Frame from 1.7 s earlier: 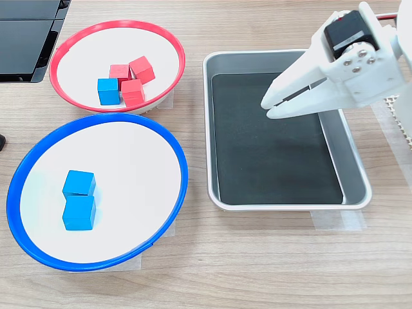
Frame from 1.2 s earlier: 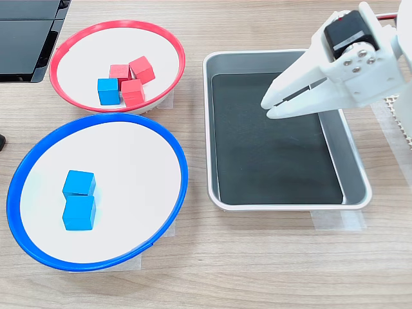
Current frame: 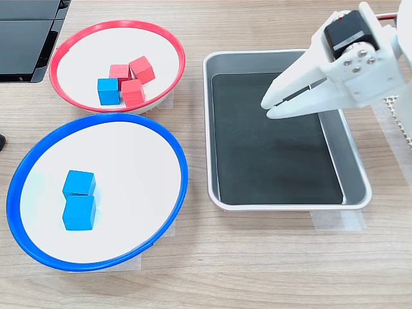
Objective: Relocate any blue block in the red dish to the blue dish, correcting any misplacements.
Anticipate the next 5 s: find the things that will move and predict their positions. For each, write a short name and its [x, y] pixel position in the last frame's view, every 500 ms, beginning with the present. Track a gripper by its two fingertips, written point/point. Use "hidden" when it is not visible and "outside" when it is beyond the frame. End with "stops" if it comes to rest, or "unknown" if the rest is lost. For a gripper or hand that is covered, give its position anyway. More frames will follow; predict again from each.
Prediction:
red cube: [133, 93] [133, 93] [133, 93] [133, 93] [133, 93] [133, 93] [133, 93] [133, 93] [132, 93] [132, 94] [124, 97]
gripper: [271, 116]/[271, 116] [271, 116]/[271, 116] [270, 116]/[270, 116] [257, 58]/[257, 58] [168, 11]/[167, 11] [126, 12]/[119, 7] [111, 63]/[92, 54] [123, 83]/[105, 77] [121, 84]/[103, 78] [119, 89]/[98, 81] [119, 94]/[97, 86]

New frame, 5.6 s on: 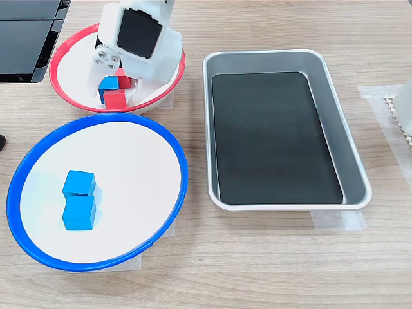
blue cube: [109, 89] [111, 89] [107, 88] [105, 87] [104, 85] [106, 91] [116, 113] [124, 137] [126, 159] [122, 174] [118, 188]
red cube: [115, 101] [115, 101] [108, 101] stops
gripper: [131, 115]/[111, 108] [128, 104]/[108, 96] [113, 104]/[95, 97] [118, 102]/[101, 95] [117, 100]/[106, 95] [94, 79]/[93, 79] [102, 103]/[101, 102] [147, 154]/[146, 154] [128, 169]/[127, 169] [135, 196]/[134, 196] [133, 201]/[125, 200]

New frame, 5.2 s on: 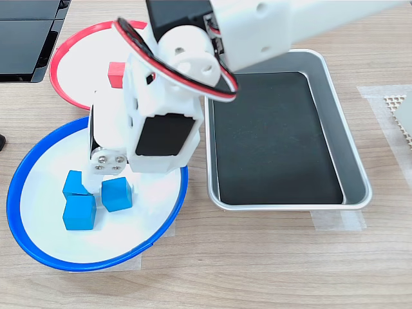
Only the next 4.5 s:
gripper: [136, 202]/[113, 200] [126, 155]/[110, 153] [156, 49]/[156, 48] [261, 95]/[261, 95] [279, 114]/[279, 114] stops

